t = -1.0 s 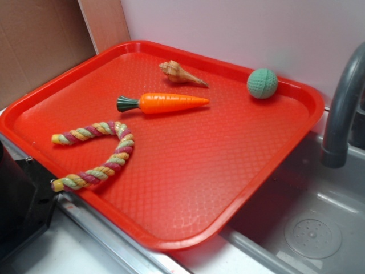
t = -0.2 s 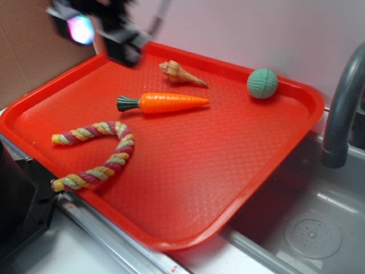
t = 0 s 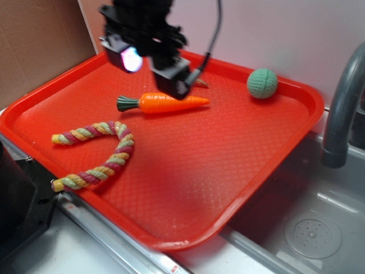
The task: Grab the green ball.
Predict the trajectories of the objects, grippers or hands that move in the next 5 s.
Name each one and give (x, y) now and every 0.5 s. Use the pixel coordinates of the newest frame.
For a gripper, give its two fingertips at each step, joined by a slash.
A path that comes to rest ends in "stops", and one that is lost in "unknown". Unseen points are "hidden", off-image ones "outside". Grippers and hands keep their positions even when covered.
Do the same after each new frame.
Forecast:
green ball: (262, 83) (262, 83) (262, 83) (262, 83) hidden (245, 78) (228, 72) (224, 71) stops
robot's right gripper: (137, 72)/(176, 91) (155, 78)/(194, 97) (199, 82)/(237, 100) (222, 82)/(260, 100) (237, 88)/(270, 103) (232, 79)/(248, 87) (158, 49)/(169, 53) (147, 57)/(157, 60) (189, 59)/(202, 65) (187, 58)/(217, 73) (206, 71)/(236, 87)

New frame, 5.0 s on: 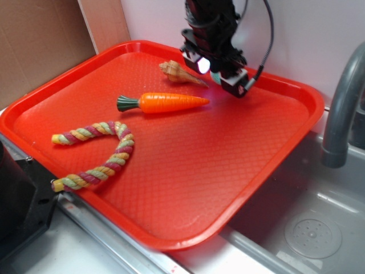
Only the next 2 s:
green ball: (224, 71) (221, 68) (179, 46) (150, 39) (68, 33)
robot's right gripper: (206, 71)/(236, 87) (219, 76)/(238, 86) (177, 50)/(194, 57) (148, 48)/(167, 53) (62, 46)/(85, 46)

